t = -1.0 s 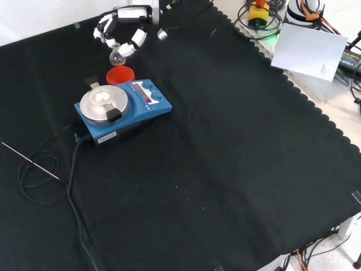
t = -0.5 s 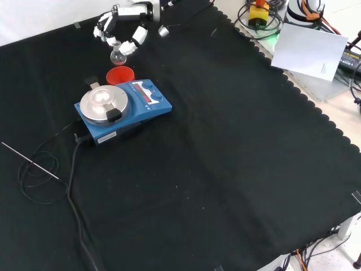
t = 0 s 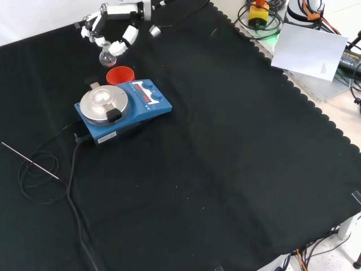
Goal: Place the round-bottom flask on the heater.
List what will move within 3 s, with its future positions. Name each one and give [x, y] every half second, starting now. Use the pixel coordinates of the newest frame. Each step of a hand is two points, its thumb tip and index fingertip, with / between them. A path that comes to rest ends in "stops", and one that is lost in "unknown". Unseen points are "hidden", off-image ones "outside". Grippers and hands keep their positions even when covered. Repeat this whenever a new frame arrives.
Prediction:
round-bottom glass flask: [108, 56] [98, 65] [94, 77] [95, 86] [96, 89] stops
white five-fingered robot hand: [111, 51]/[104, 44] [101, 60]/[93, 54] [97, 72]/[88, 67] [97, 81]/[88, 76] [96, 83]/[89, 80] [95, 83]/[91, 83] [96, 83]/[92, 84]

